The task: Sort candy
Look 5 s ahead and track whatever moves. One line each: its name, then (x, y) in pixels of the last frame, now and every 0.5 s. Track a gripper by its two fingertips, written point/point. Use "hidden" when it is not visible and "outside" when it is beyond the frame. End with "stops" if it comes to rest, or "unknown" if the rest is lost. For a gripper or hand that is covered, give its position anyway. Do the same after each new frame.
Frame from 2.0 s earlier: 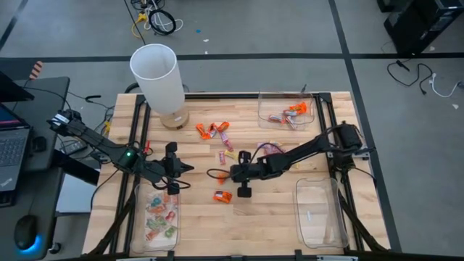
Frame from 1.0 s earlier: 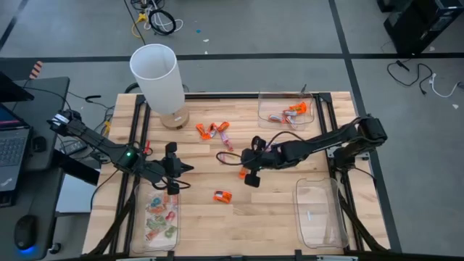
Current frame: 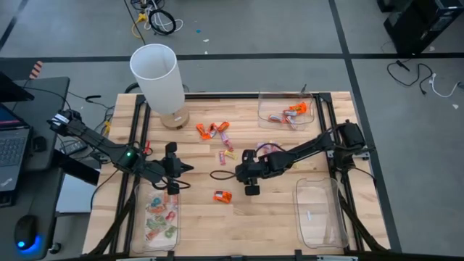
robot's right gripper: (242, 178)/(241, 170) (242, 178)/(242, 170) (243, 175)/(243, 175) (243, 172)/(243, 172) (255, 152)/(255, 152) (272, 113)/(272, 113) (272, 111)/(272, 111) (267, 116)/(268, 116) (266, 115)/(267, 114) (261, 123)/(262, 121) (257, 149)/(258, 147)

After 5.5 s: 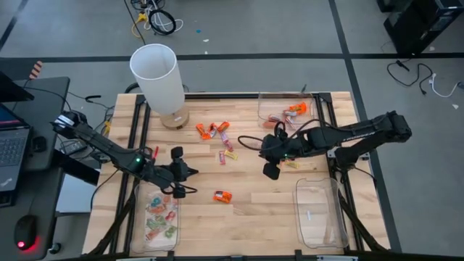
robot's left gripper: (198, 172)/(198, 172) (200, 172)/(200, 172) (201, 170)/(201, 170) (201, 170)/(201, 170) (202, 179)/(202, 179) (208, 184)/(208, 184) (216, 188)/(216, 188) (219, 186)/(219, 186) (218, 183)/(218, 183) (218, 185)/(218, 185) (224, 186)/(224, 186)
robot's right gripper: (260, 157)/(260, 155) (261, 162)/(262, 159) (269, 166)/(270, 163) (255, 164)/(255, 160) (238, 181)/(238, 175) (230, 203)/(229, 196) (228, 207)/(227, 198) (228, 206)/(227, 198) (228, 203)/(228, 196) (228, 200)/(228, 198) (231, 198)/(231, 198)

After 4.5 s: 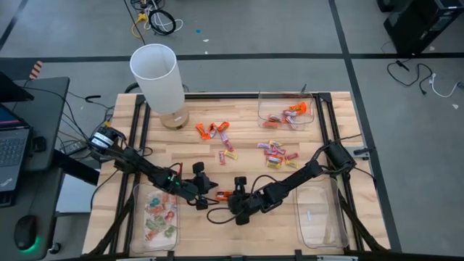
wide orange wrapped candy: (224, 196) (226, 197) (231, 204) (238, 209) (247, 194) (259, 154) (272, 113) (276, 105) (274, 109) stops
robot's left gripper: (218, 185)/(218, 185) (224, 186)/(224, 186) (228, 189)/(228, 189) (231, 195)/(231, 195) (225, 199)/(225, 199) (213, 196)/(213, 196) (209, 180)/(209, 180) (204, 176)/(204, 176) (203, 176)/(203, 176) (202, 173)/(202, 173) (197, 161)/(197, 161)
robot's right gripper: (228, 200)/(228, 198) (231, 198)/(231, 198) (238, 211)/(238, 211) (242, 210)/(242, 210) (253, 200)/(253, 200) (265, 156)/(265, 156) (277, 112)/(277, 112) (278, 106)/(278, 106) (276, 110)/(276, 110) (273, 112)/(273, 112) (275, 112)/(277, 110)

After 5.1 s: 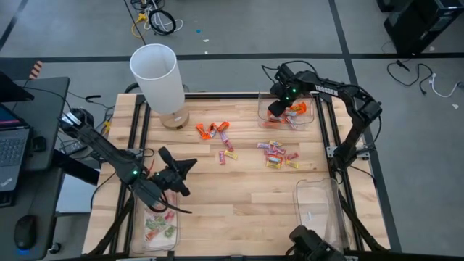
robot's left gripper: (196, 160)/(196, 160) (203, 165)/(203, 165) (210, 146)/(210, 146) (205, 132)/(205, 132) (204, 131)/(204, 131) (189, 124)/(189, 124) (177, 119)/(177, 119) (170, 115)/(170, 115) stops
robot's right gripper: (275, 112)/(277, 111) (279, 103)/(279, 102) (274, 108)/(274, 108) (267, 117)/(267, 117) (250, 115)/(250, 115) (226, 113)/(226, 113) (208, 118)/(208, 118) (200, 125)/(200, 125) (200, 135)/(200, 133) (200, 139)/(202, 132) (201, 140)/(203, 132)

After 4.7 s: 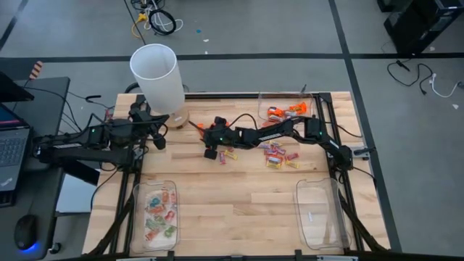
robot's right gripper: (201, 139)/(203, 132) (202, 141)/(204, 133) (198, 139)/(201, 132) (199, 137)/(202, 131) (199, 141)/(203, 135) (202, 139)/(206, 134) (205, 137)/(206, 137) (205, 147)/(205, 147) (204, 149)/(204, 147) (204, 147)/(207, 140) (205, 144)/(207, 141)

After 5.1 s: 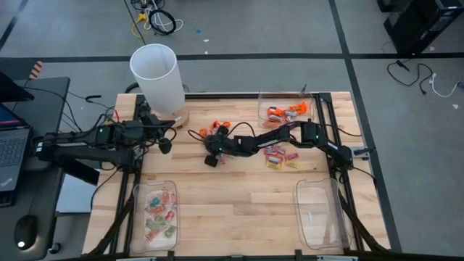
orange wrapped candy: (205, 136) (204, 138) hidden (208, 160) (208, 159) (207, 158) (207, 158) (207, 157) (208, 155) (217, 145) (231, 131)
robot's right gripper: (205, 145)/(206, 143) (204, 144)/(204, 144) (208, 140)/(208, 140) (212, 155)/(212, 155) (210, 164)/(208, 157) (213, 161)/(212, 151) (211, 164)/(210, 157) (211, 161)/(211, 156) (211, 161)/(211, 156) (213, 156)/(213, 151) (227, 143)/(227, 138)

